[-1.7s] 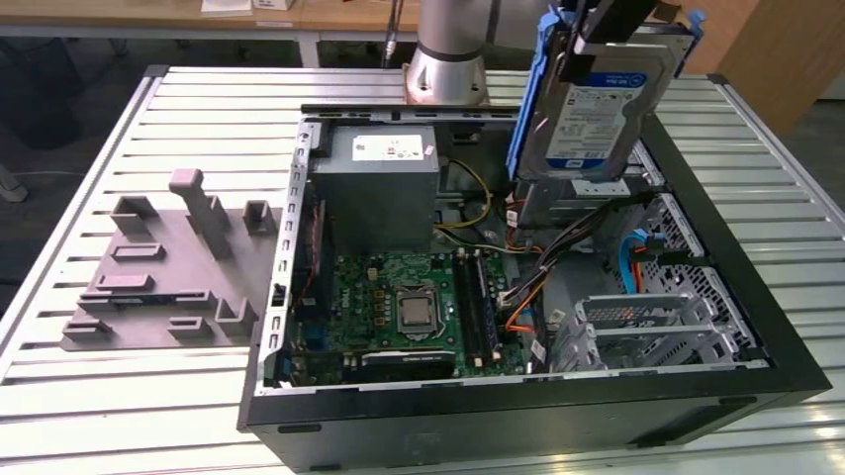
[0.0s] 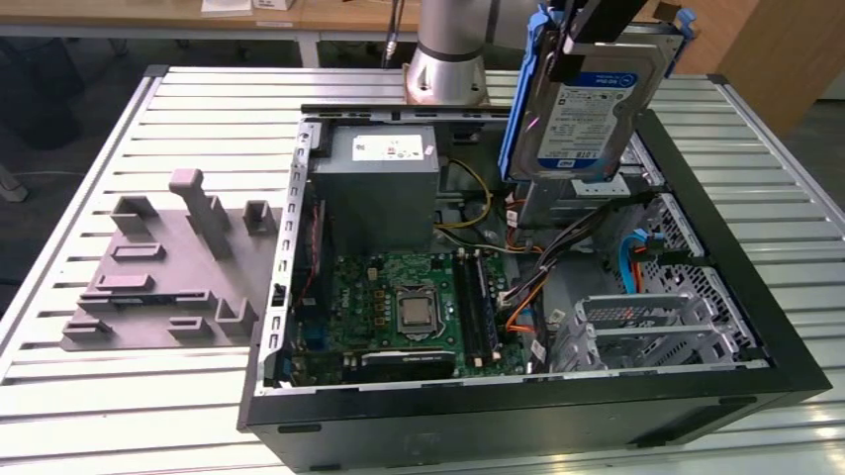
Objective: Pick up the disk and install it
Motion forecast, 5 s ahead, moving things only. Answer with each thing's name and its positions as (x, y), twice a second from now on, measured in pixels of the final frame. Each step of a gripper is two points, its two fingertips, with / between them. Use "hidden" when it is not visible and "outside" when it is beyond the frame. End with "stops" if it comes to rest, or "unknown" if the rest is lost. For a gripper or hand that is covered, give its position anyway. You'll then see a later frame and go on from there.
hard disk in blue caddy: (589, 99) (589, 99) (586, 99) (581, 99) (575, 99) (569, 99) (563, 99) (558, 99) (553, 99) (548, 99) (543, 99)
gripper: (551, 60)/(560, 79) (551, 60)/(560, 79) (549, 60)/(557, 79) (540, 60)/(548, 78) (533, 60)/(540, 78) (528, 60)/(534, 78) (523, 59)/(529, 78) (519, 59)/(525, 78) (514, 59)/(520, 78) (509, 59)/(515, 78) (503, 59)/(509, 78)

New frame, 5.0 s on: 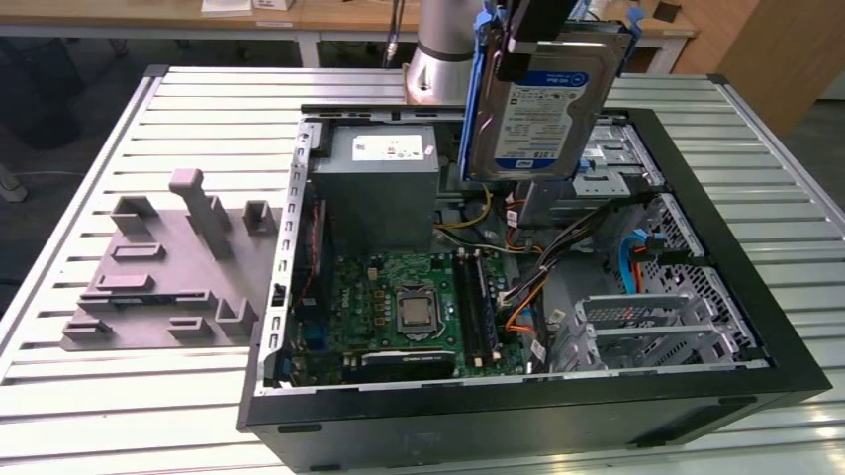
hard disk in blue caddy: (543, 99) (537, 99) (531, 99) (527, 99) (524, 99) (522, 99) (519, 99) (520, 100) (522, 104) (523, 110) (525, 116)
gripper: (503, 59)/(509, 78) (497, 59)/(502, 78) (491, 59)/(496, 78) (485, 59)/(490, 78) (480, 59)/(485, 78) (479, 59)/(484, 78) (479, 59)/(484, 78) (479, 59)/(484, 78) (481, 64)/(485, 84) (482, 70)/(487, 90) (484, 75)/(489, 96)

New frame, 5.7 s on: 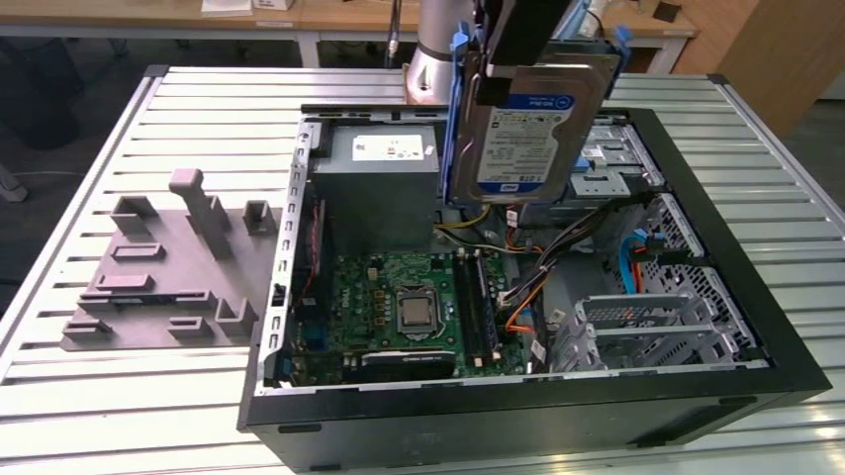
hard disk in blue caddy: (528, 123) (529, 128) (532, 130) (533, 131) (539, 137) (545, 144) (548, 154) (552, 166) (557, 179) (561, 190) (568, 194)
gripper: (485, 81)/(491, 102) (487, 85)/(492, 107) (487, 87)/(493, 109) (492, 87)/(498, 109) (498, 91)/(504, 114) (500, 102)/(507, 125) (502, 111)/(509, 135) (506, 122)/(513, 148) (510, 134)/(517, 161) (512, 143)/(519, 171) (512, 144)/(519, 172)

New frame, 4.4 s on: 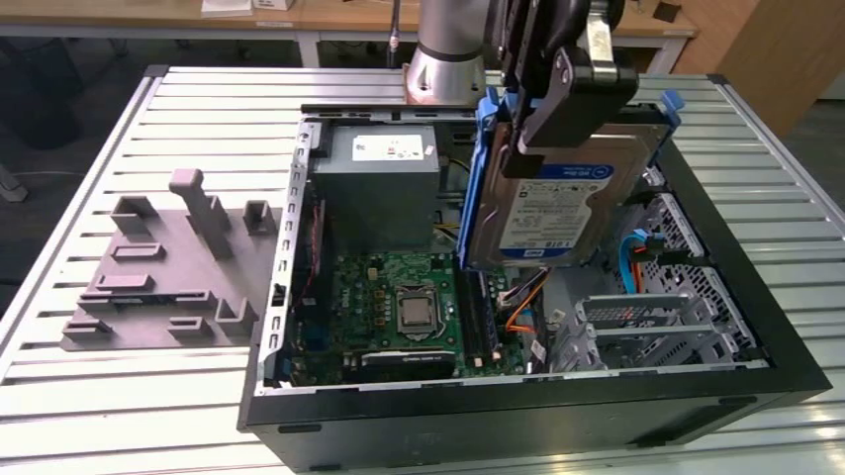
hard disk in blue caddy: (560, 189) (566, 193) (573, 197) (580, 201) (587, 206) (600, 213) (613, 220) (627, 226) (641, 231) (656, 236) (669, 240)
gripper: (512, 143)/(519, 171) (512, 143)/(519, 171) (514, 150)/(521, 179) (525, 157)/(533, 186) (540, 162)/(549, 191) (552, 170)/(561, 200) (568, 180)/(578, 211) (589, 183)/(601, 214) (602, 187)/(615, 219) (614, 195)/(628, 227) (631, 198)/(646, 230)

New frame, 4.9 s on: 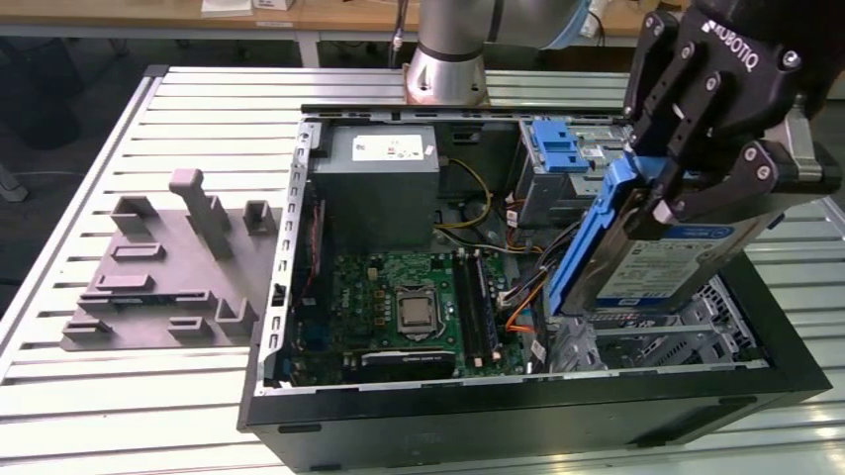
hard disk in blue caddy: (668, 240) (673, 240) (679, 241) (684, 241) (690, 241) (696, 243) (703, 246) (707, 249) (705, 251) stops
gripper: (630, 198)/(644, 230) (632, 198)/(646, 230) (632, 198)/(646, 230) (638, 199)/(653, 231) (651, 200)/(667, 232) (658, 203)/(674, 235) (670, 206)/(688, 237) (674, 209)/(691, 240) (672, 209)/(690, 240) stops

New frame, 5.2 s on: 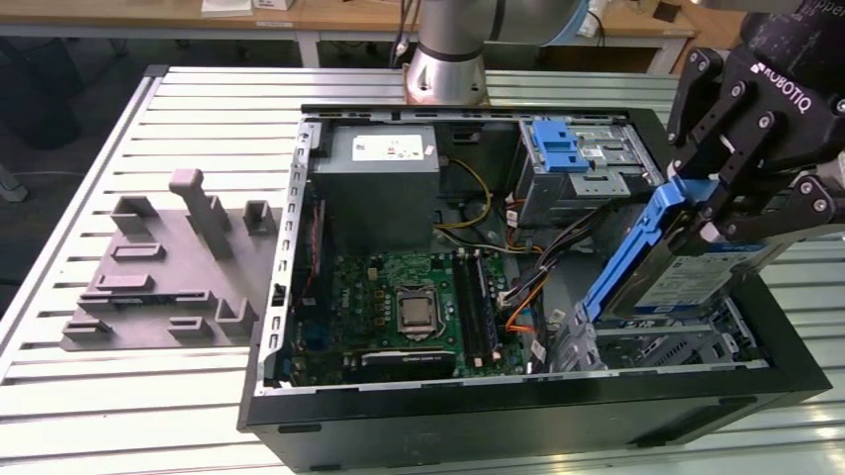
hard disk in blue caddy: (701, 256) (699, 260) (696, 264) (694, 267) (691, 270) (689, 272) (687, 274) (685, 277) (682, 280) (679, 283) (677, 287)
gripper: (667, 215)/(684, 246) (665, 218)/(682, 249) (662, 221)/(679, 252) (659, 226)/(675, 256) (657, 230)/(673, 260) (656, 231)/(672, 262) (656, 232)/(671, 262) (654, 235)/(670, 265) (653, 238)/(668, 268) (650, 241)/(665, 271) (648, 244)/(662, 274)

